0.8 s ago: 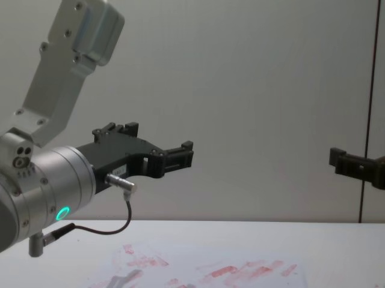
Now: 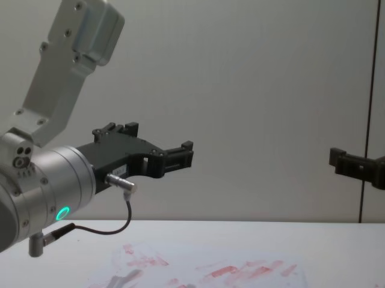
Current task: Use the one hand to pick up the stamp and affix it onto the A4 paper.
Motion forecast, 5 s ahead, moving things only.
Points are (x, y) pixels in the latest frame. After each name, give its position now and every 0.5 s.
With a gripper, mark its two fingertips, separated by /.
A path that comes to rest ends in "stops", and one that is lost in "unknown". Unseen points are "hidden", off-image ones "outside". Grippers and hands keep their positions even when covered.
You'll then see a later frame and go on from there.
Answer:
wooden block stamp: hidden hidden hidden hidden hidden hidden hidden hidden hidden (374, 257) (314, 231)
right gripper: (333, 156)/(384, 140) outside outside outside outside outside outside outside outside (370, 258)/(384, 251) (307, 229)/(325, 222)

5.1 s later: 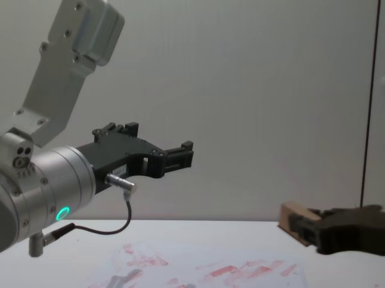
wooden block stamp: (300, 224) (276, 256) (272, 270) (268, 285) (272, 267) (290, 211) (350, 217) hidden hidden hidden hidden
right gripper: (292, 222)/(310, 215) (268, 256)/(286, 247) (266, 272)/(285, 268) (265, 287)/(283, 287) (266, 273)/(285, 267) (286, 212)/(303, 207) (343, 217)/(362, 212) outside outside outside outside

